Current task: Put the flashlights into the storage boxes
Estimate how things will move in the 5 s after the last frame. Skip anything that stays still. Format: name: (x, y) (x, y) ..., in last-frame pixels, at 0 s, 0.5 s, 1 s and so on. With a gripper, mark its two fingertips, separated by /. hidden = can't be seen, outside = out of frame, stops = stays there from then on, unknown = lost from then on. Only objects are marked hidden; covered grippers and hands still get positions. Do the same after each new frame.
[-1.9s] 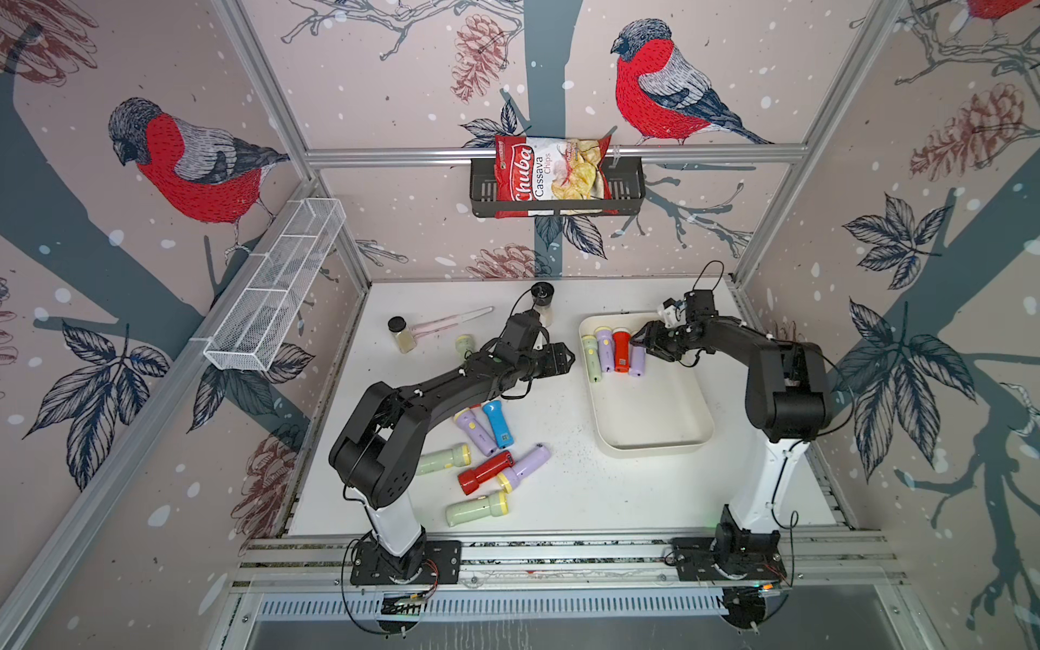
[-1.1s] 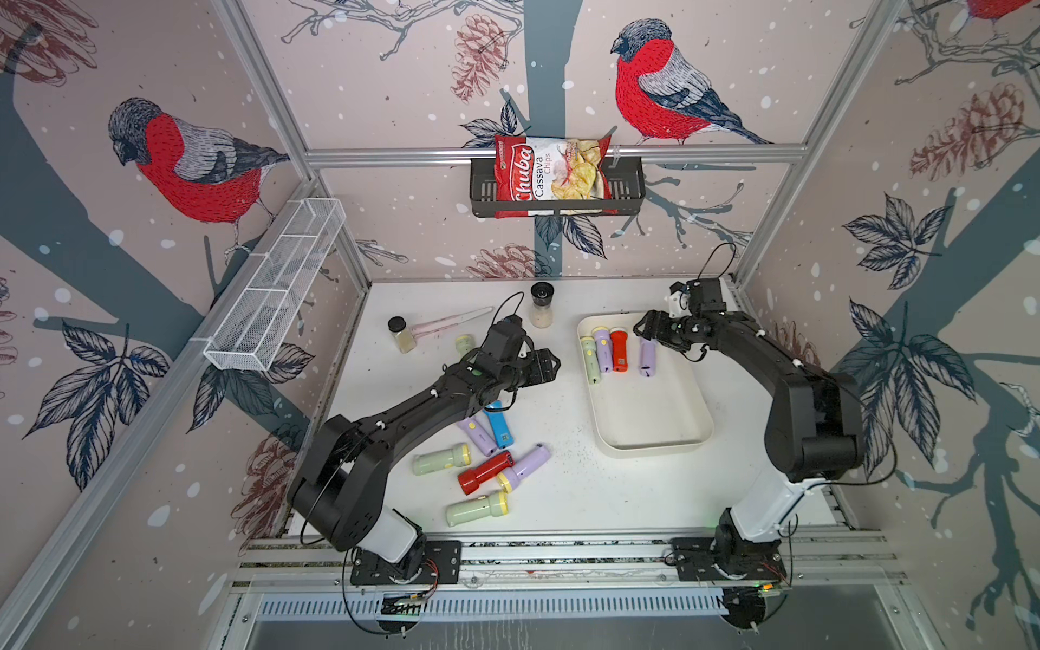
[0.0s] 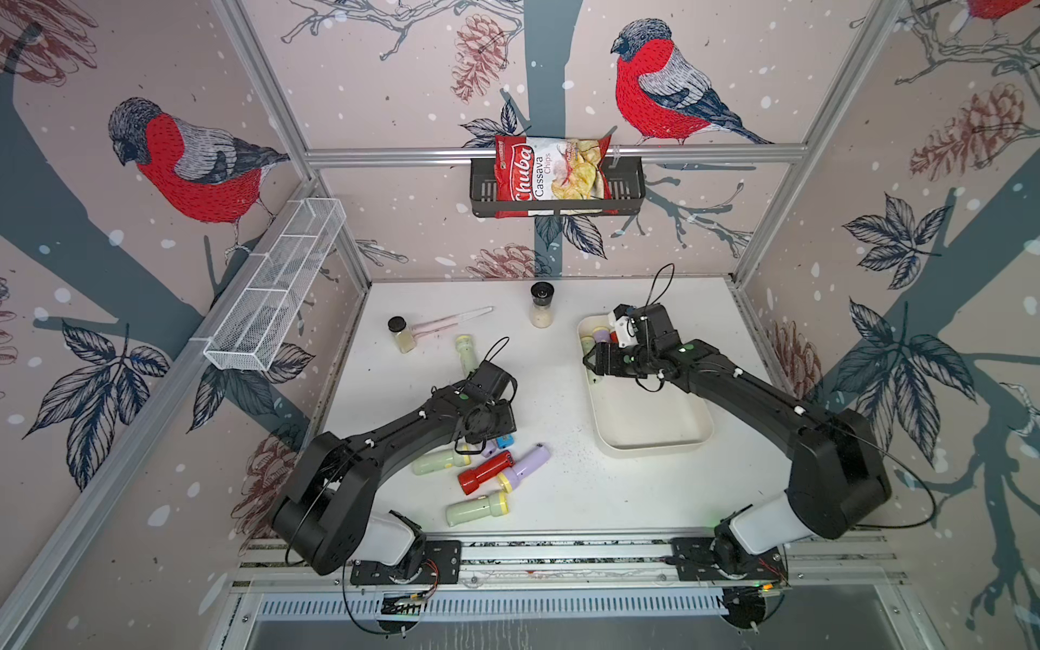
blue flashlight: (497, 424) (504, 423) (516, 404) (540, 380) (554, 372) (555, 373) (560, 372) (578, 365) (633, 356) (655, 353) (655, 351)
robot's left gripper: (489, 430)/(511, 423) (498, 431)/(516, 426) (512, 411)/(525, 408) (539, 387)/(550, 389) (554, 378)/(564, 382) (556, 379)/(565, 383) (557, 379)/(567, 383) (552, 375)/(570, 382) (560, 366)/(579, 370) stops
robot's right gripper: (584, 361)/(608, 363) (583, 363)/(606, 364) (590, 357)/(614, 358) (587, 353)/(606, 349) (563, 364)/(578, 358) (550, 372)/(561, 368) (550, 369)/(559, 366) (565, 362)/(574, 360) (642, 350)/(653, 352) (649, 347)/(661, 349) (643, 339)/(662, 343)

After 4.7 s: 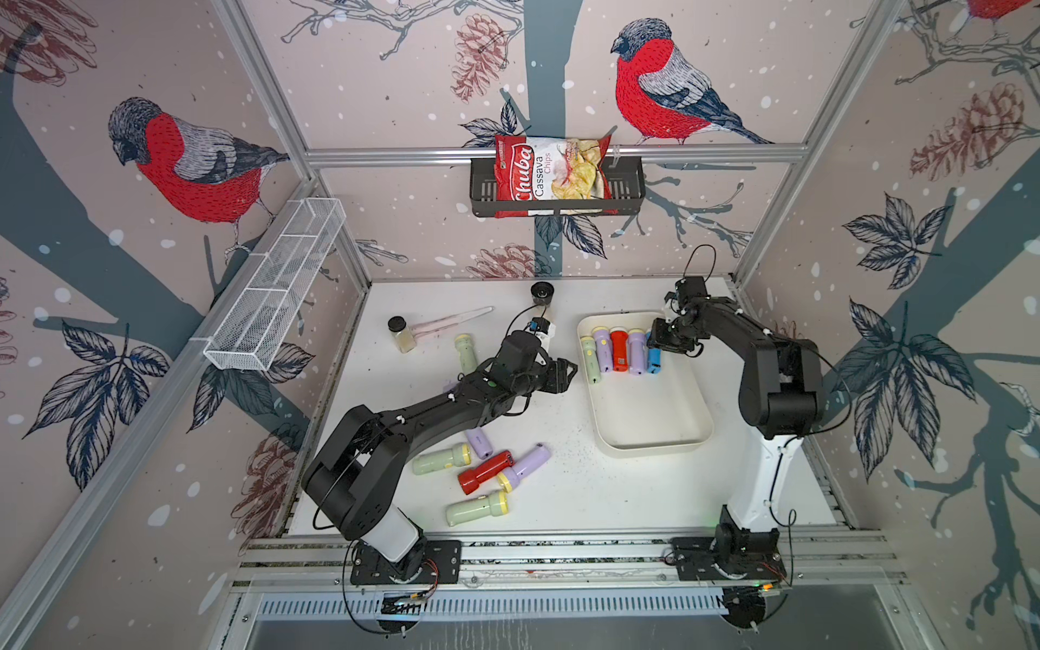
purple flashlight with yellow rim: (474, 434) (474, 434) (474, 434) (474, 434) hidden hidden (517, 389) (556, 372) (571, 375) (579, 381) (583, 383)
robot's left gripper: (557, 365)/(577, 368) (552, 364)/(572, 365) (509, 397)/(529, 392) (476, 434)/(495, 424) (477, 444)/(493, 437) (486, 440)/(500, 434) (523, 400)/(536, 399) (557, 383)/(566, 391) (573, 385)/(579, 398) (583, 387)/(587, 402) (588, 390)/(591, 405)
robot's right gripper: (647, 344)/(661, 347) (646, 331)/(666, 335) (598, 353)/(619, 354) (564, 367)/(584, 366) (561, 366)/(581, 366) (560, 365)/(580, 365) (575, 362)/(594, 360) (609, 357)/(622, 346) (607, 378)/(614, 353) (586, 396)/(588, 367) (585, 395)/(584, 374)

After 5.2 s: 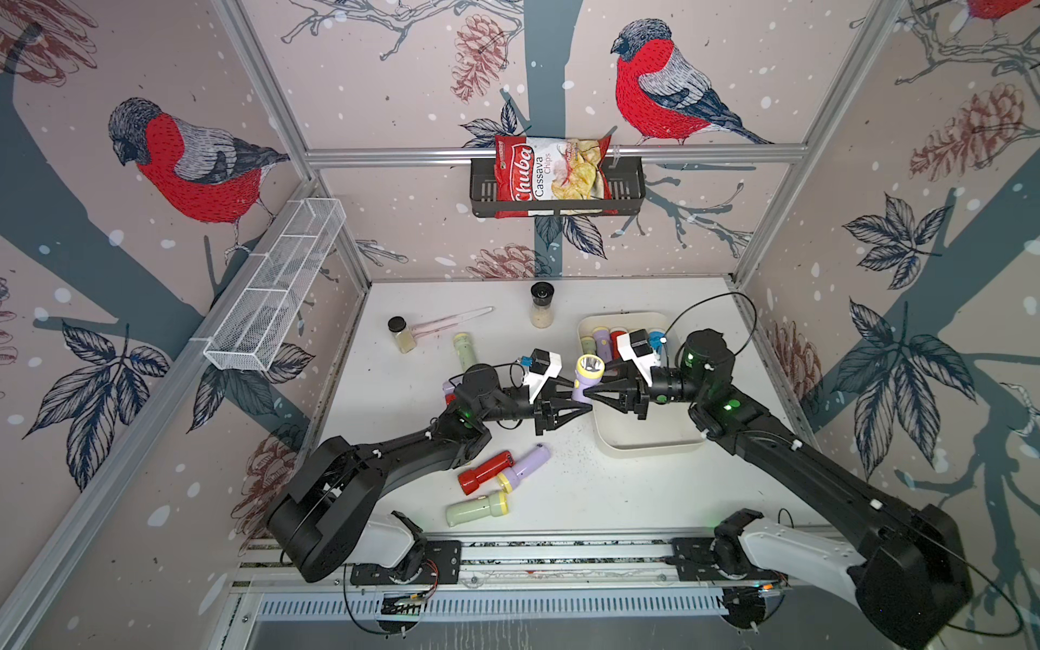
purple flashlight with yellow rim: (585, 383) (598, 379) (607, 393) (604, 410) stops
purple flashlight with yellow rim: (523, 468) (523, 468) (523, 468) (523, 468) (523, 468) (523, 468) (523, 468) (523, 468) (523, 468) (528, 464) (554, 432)
robot's left gripper: (589, 391)/(591, 406) (575, 376)/(584, 394) (556, 377)/(571, 389) (556, 377)/(571, 389) (555, 378)/(570, 389) (545, 385)/(562, 394) (490, 385)/(507, 382) (478, 396)/(495, 389) (480, 401)/(495, 393) (485, 400)/(499, 393) (491, 399)/(504, 393)
robot's right gripper: (584, 391)/(584, 376) (600, 368)/(604, 359) (604, 396)/(612, 395) (599, 407)/(607, 409) (590, 406)/(604, 409) (590, 385)/(610, 384) (551, 434)/(562, 402) (532, 468)/(527, 434) (535, 477)/(526, 448) (537, 472)/(531, 456) (550, 462)/(546, 446)

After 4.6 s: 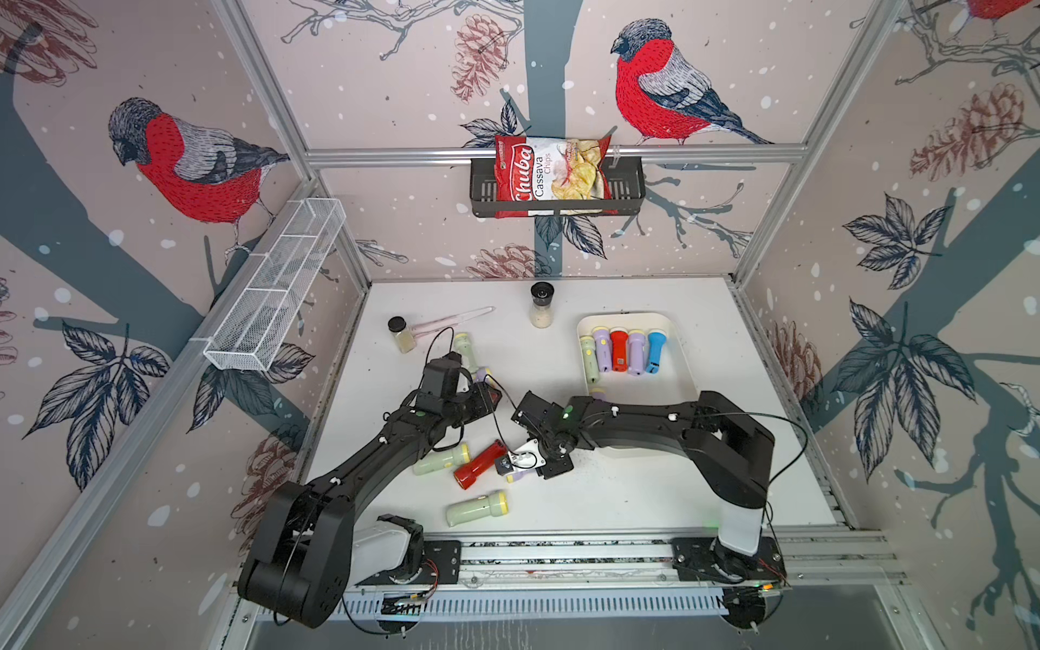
purple flashlight with yellow rim: (530, 463) (560, 425) (590, 386) (630, 384) (632, 399) (620, 408) (621, 409) (627, 410) stops
robot's left gripper: (486, 401)/(500, 394) (492, 396)/(505, 390) (518, 387)/(532, 383) (541, 385)/(555, 383) (549, 384)/(562, 382) (550, 385)/(563, 383) (551, 385)/(564, 383) (539, 385)/(554, 382) (491, 374)/(509, 369) (474, 381)/(491, 374) (452, 407)/(468, 396)
robot's right gripper: (540, 470)/(535, 456) (553, 454)/(550, 437) (577, 402)/(584, 390) (630, 387)/(640, 389) (619, 410)/(628, 414) (613, 413)/(623, 417) (608, 405)/(625, 412) (600, 383)/(620, 382) (592, 377)/(614, 371) (532, 435)/(540, 405) (494, 469)/(486, 438)

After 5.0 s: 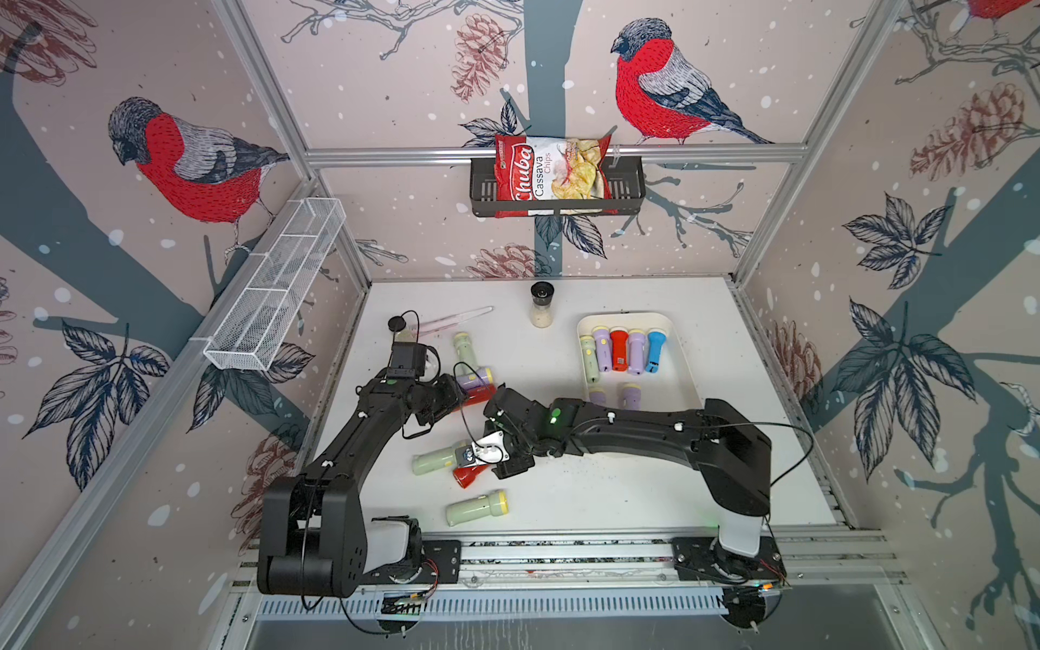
red flashlight: (479, 463) (479, 463) (481, 465) (484, 471) (490, 469) (503, 460) (556, 421) (621, 380) (620, 396) (618, 409) (616, 409)
robot's left gripper: (452, 407)/(468, 396) (450, 426)/(465, 413) (448, 421)/(464, 408) (449, 417)/(464, 405) (449, 415)/(463, 404) (464, 405)/(479, 396) (507, 392)/(523, 387) (552, 386)/(568, 384) (560, 386)/(576, 385) (561, 384)/(577, 382) (556, 378)/(573, 378)
robot's right gripper: (494, 469)/(486, 438) (486, 477)/(475, 448) (494, 478)/(483, 452) (504, 469)/(497, 450) (498, 473)/(491, 456) (514, 467)/(509, 451) (557, 438)/(561, 422) (631, 389)/(641, 388) (616, 411)/(627, 414) (610, 414)/(624, 420) (627, 394)/(647, 403)

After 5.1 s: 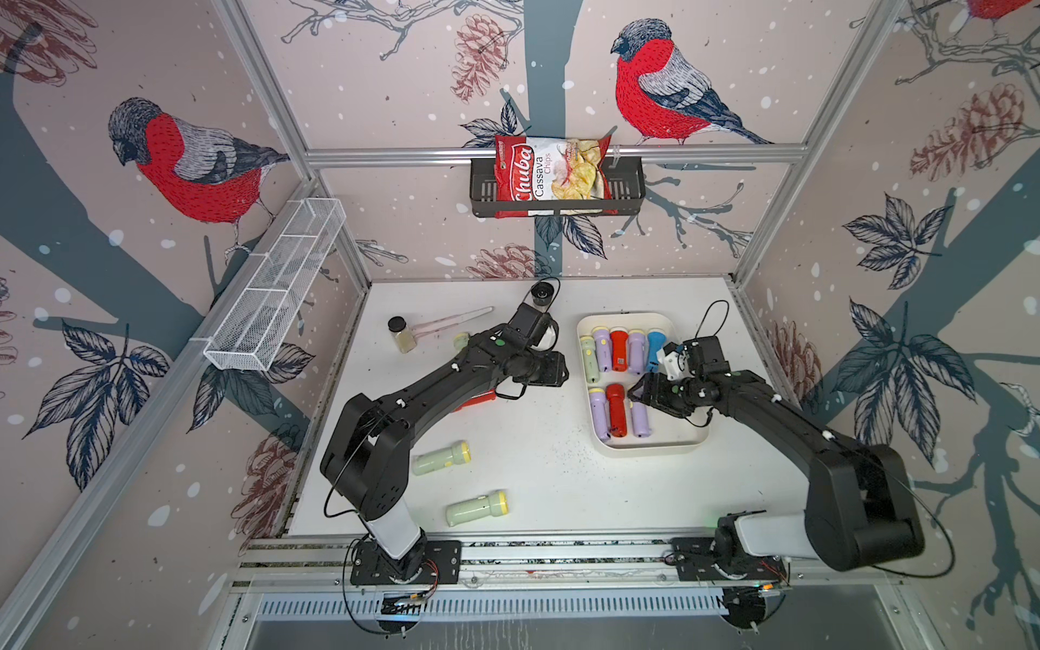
pale green flashlight: (442, 460) (442, 460) (442, 460) (442, 460) (442, 460) (444, 462) (447, 463) (456, 447) (485, 405) (519, 381) (535, 387)
robot's left gripper: (550, 376)/(568, 377) (521, 377)/(539, 390) (484, 408)/(498, 431) (438, 441)/(446, 470) (420, 456)/(428, 488) (424, 454)/(433, 482) (426, 462)/(433, 482) (438, 452)/(444, 466) (476, 403)/(486, 414) (522, 392)/(533, 396) (540, 398)/(550, 403)
robot's right gripper: (628, 394)/(650, 403) (624, 385)/(646, 391) (618, 390)/(639, 394) (612, 390)/(633, 393) (608, 390)/(628, 392) (604, 391)/(624, 392) (608, 390)/(625, 391) (613, 385)/(628, 386) (606, 376)/(621, 374) (598, 366)/(612, 365) (586, 367)/(602, 366)

